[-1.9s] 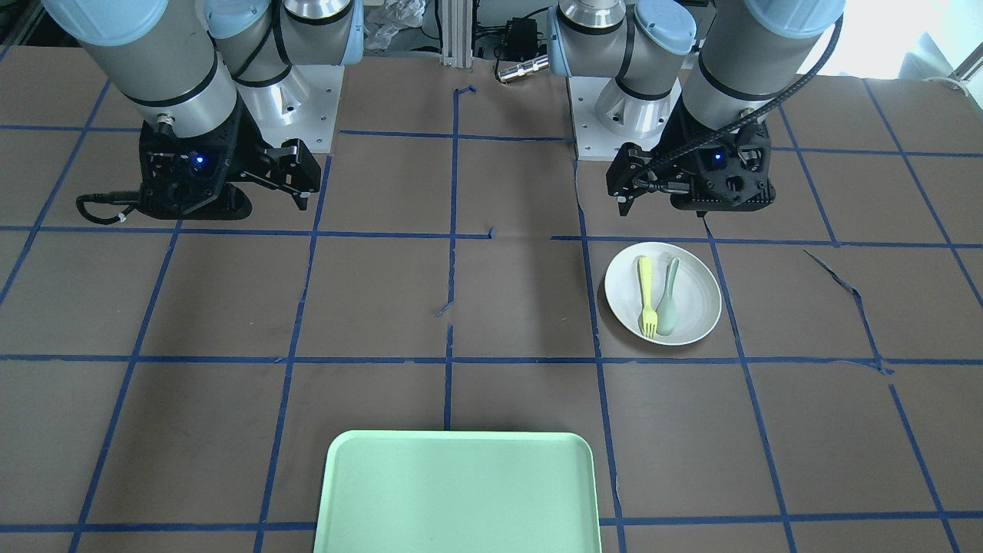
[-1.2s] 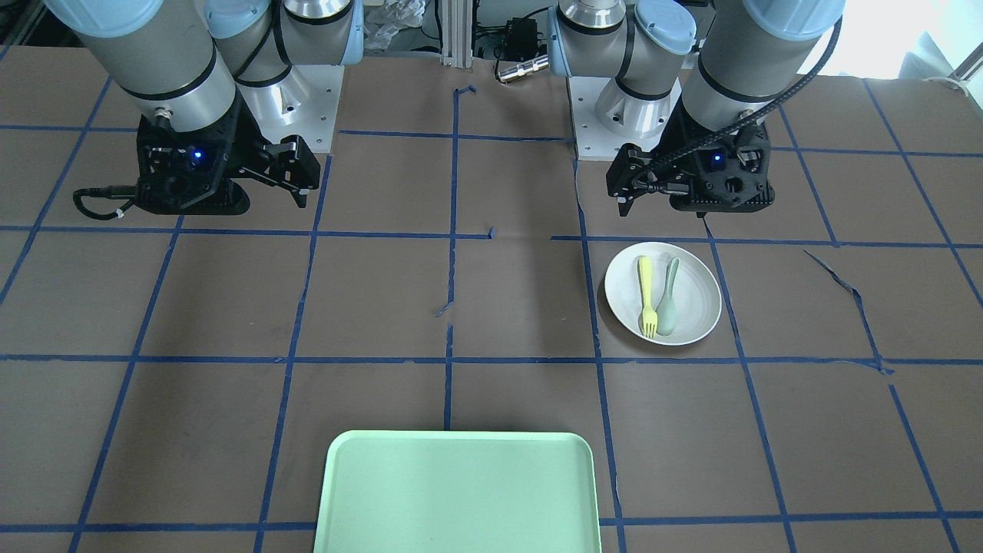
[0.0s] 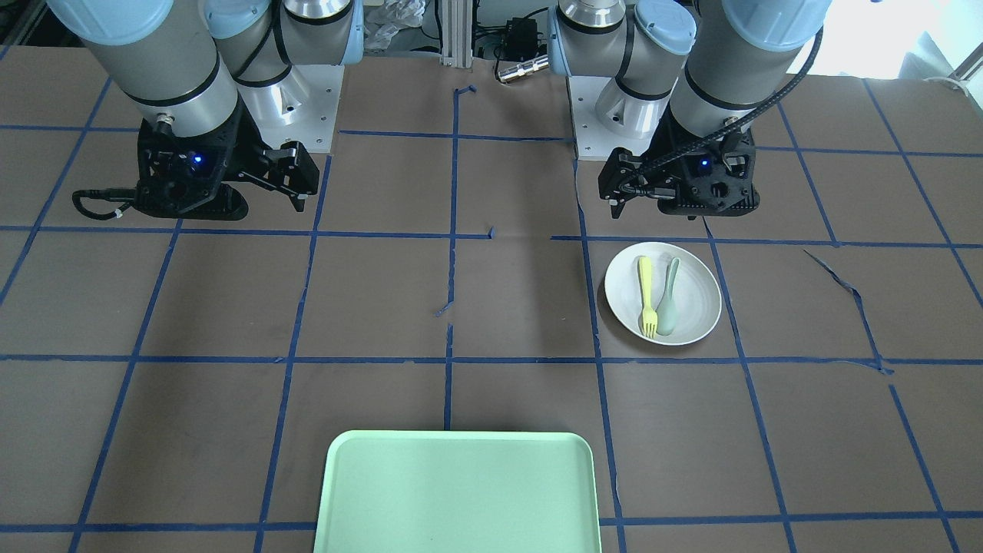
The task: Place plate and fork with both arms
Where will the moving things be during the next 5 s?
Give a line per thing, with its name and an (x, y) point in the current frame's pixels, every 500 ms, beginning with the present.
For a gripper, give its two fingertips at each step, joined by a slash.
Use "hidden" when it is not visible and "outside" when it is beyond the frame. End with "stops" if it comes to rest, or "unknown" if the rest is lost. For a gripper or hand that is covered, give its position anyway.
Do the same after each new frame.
white round plate: (664, 293) (664, 293) (664, 293) (664, 293) (664, 293) (664, 293) (664, 293) (664, 289) (650, 296) (624, 315) (589, 350)
yellow plastic fork: (647, 295) (647, 295) (647, 295) (647, 295) (647, 295) (647, 295) (647, 295) (647, 289) (633, 295) (606, 315) (571, 354)
pale green spoon: (668, 298) (668, 298) (668, 298) (668, 298) (668, 298) (668, 298) (668, 298) (669, 293) (655, 298) (628, 314) (594, 347)
robot's left gripper: (685, 214)/(617, 213) (682, 215)/(614, 213) (727, 230)/(659, 225) (775, 261)/(713, 251) (767, 285)/(715, 269) (743, 294)/(700, 277) (724, 294)/(699, 283) (711, 292)/(709, 291) (720, 302)/(717, 301) (697, 302)/(695, 302) (647, 336)/(645, 336)

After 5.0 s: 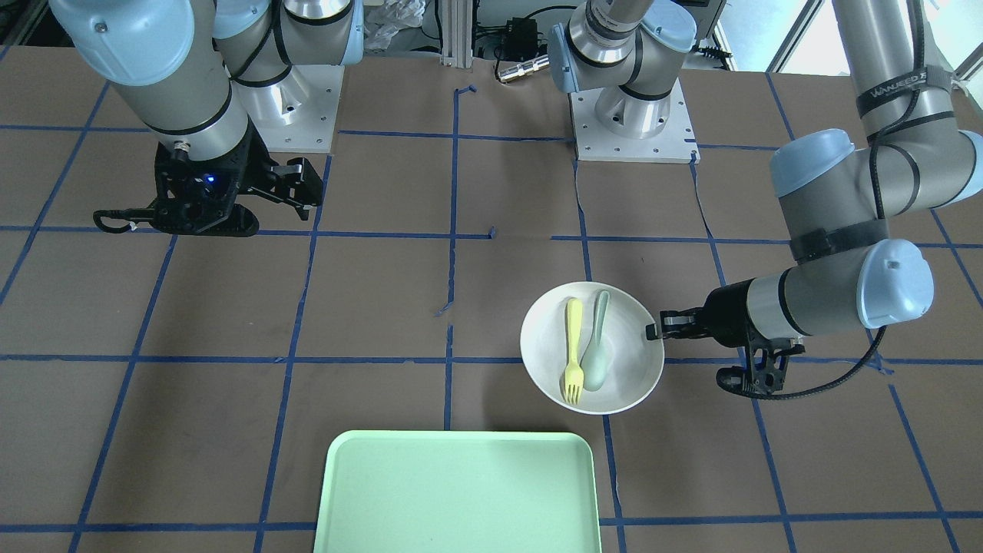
white round plate: (591, 347) (530, 433) (496, 477) (465, 516) (455, 512) stops
yellow plastic fork: (573, 350) (512, 438) (479, 485) (450, 527) (441, 522) stops
pale green spoon: (596, 344) (536, 427) (503, 473) (473, 514) (464, 512) stops
robot's left gripper: (649, 334)/(647, 334) (592, 407)/(589, 407) (543, 464)/(540, 465) (525, 488)/(523, 489) (513, 490)/(509, 492) (546, 477)/(496, 492) (610, 407)/(549, 417) (665, 289)/(598, 292) (685, 216)/(615, 216) (686, 202)/(616, 203) (681, 198)/(612, 199)
robot's right gripper: (304, 214)/(231, 212) (305, 213)/(232, 210) (305, 211)/(232, 209) (305, 209)/(232, 206) (305, 210)/(232, 206) (306, 210)/(232, 207) (311, 215)/(238, 212) (325, 246)/(253, 243) (382, 310)/(313, 310) (407, 366)/(343, 369) (423, 445)/(356, 445)

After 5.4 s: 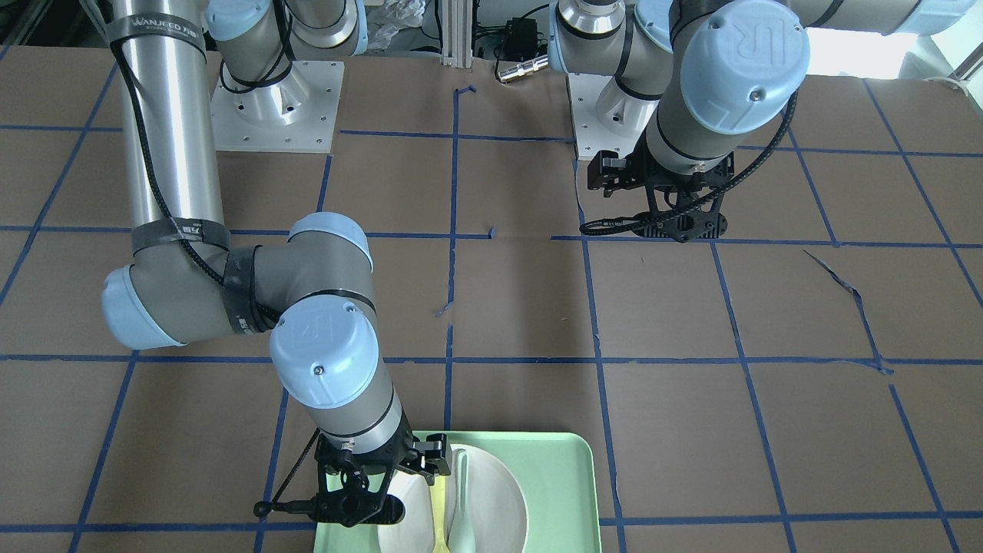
yellow plastic fork: (439, 521) (439, 521) (439, 521) (439, 521) (439, 521) (439, 521) (439, 521) (444, 524) (448, 527) (386, 529) (363, 529)
pale green spoon: (462, 512) (462, 512) (462, 512) (462, 512) (462, 512) (462, 512) (462, 512) (472, 514) (482, 516) stops
robot's right gripper: (430, 476)/(369, 475) (447, 494)/(398, 498) (449, 501)/(403, 509) (451, 498)/(409, 507) (455, 490)/(415, 501) (451, 489)/(420, 497) (452, 487)/(421, 496) (441, 489)/(432, 492) (443, 475)/(436, 477) (403, 485)/(394, 486) (364, 490)/(355, 490)

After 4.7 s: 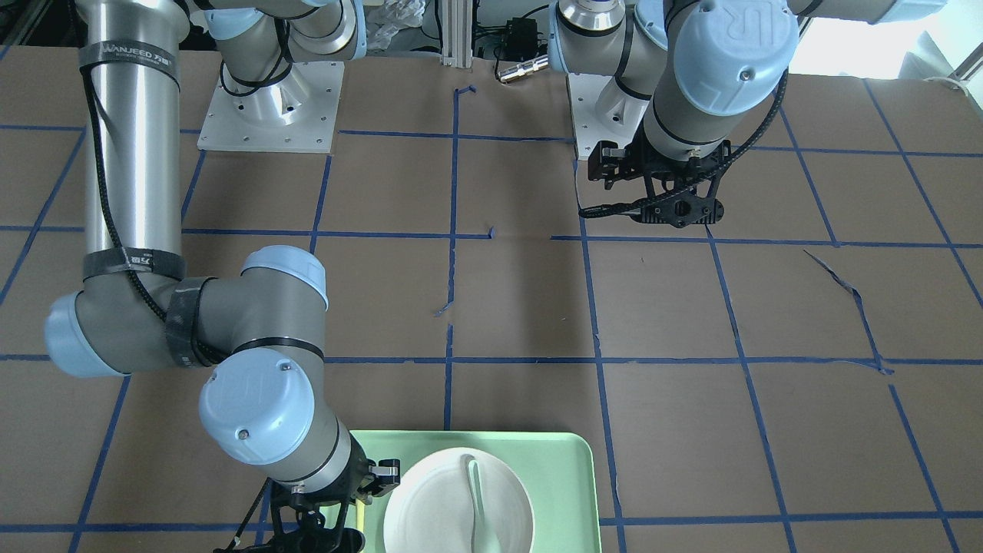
robot's left gripper: (678, 182)/(610, 183) (677, 183)/(609, 183) (674, 182)/(607, 183) (674, 180)/(608, 181) (676, 179)/(608, 181) (679, 195)/(610, 197) (682, 213)/(611, 215) (677, 225)/(606, 226) (680, 219)/(607, 224) (650, 217)/(577, 221) (637, 220)/(564, 222)
robot's right gripper: (372, 495)/(363, 496) (373, 481)/(365, 482) (376, 486)/(368, 487) (391, 481)/(340, 485) (357, 387)/(286, 391) (297, 281)/(214, 280) (287, 207)/(202, 207) (320, 194)/(243, 200) (312, 205)/(266, 212) (315, 197)/(237, 208) (310, 197)/(228, 208)

